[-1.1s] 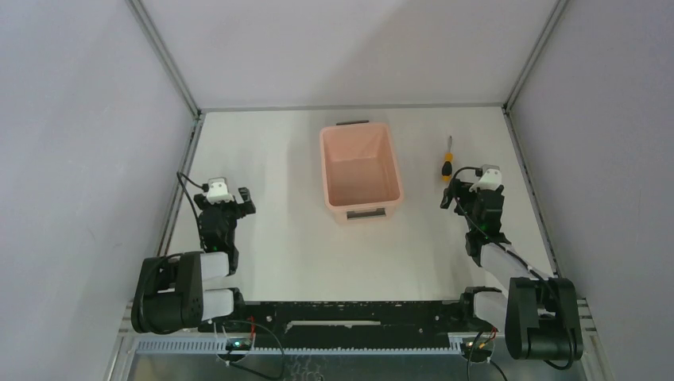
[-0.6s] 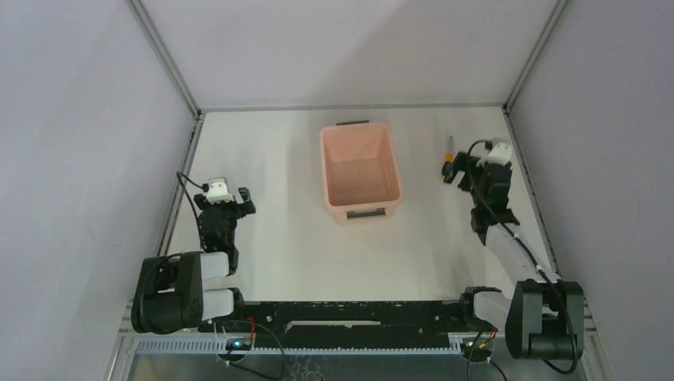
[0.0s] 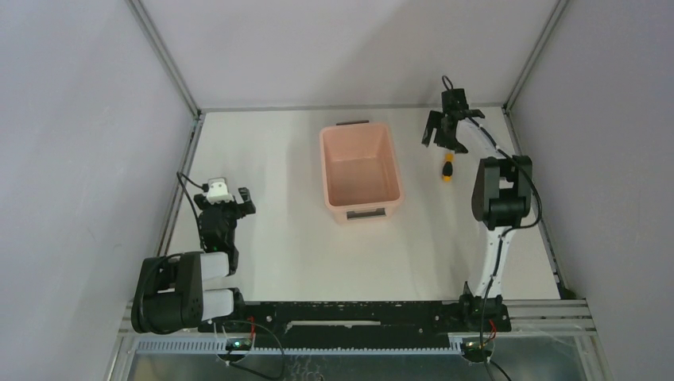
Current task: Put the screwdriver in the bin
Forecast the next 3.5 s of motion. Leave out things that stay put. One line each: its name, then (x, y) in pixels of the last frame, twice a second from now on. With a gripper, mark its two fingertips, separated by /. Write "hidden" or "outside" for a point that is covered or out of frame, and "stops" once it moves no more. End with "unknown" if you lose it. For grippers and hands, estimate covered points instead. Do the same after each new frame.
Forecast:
orange and black screwdriver: (448, 162) (452, 157) (458, 151) (412, 157) (366, 163) (364, 176) (363, 183) (362, 185)
right gripper: (425, 144)/(460, 152) (438, 157)/(461, 161) (453, 154)/(463, 156) (407, 161)/(419, 162) (360, 168)/(374, 168) (354, 169)/(377, 171) (350, 162)/(382, 166) (366, 147)/(401, 152)

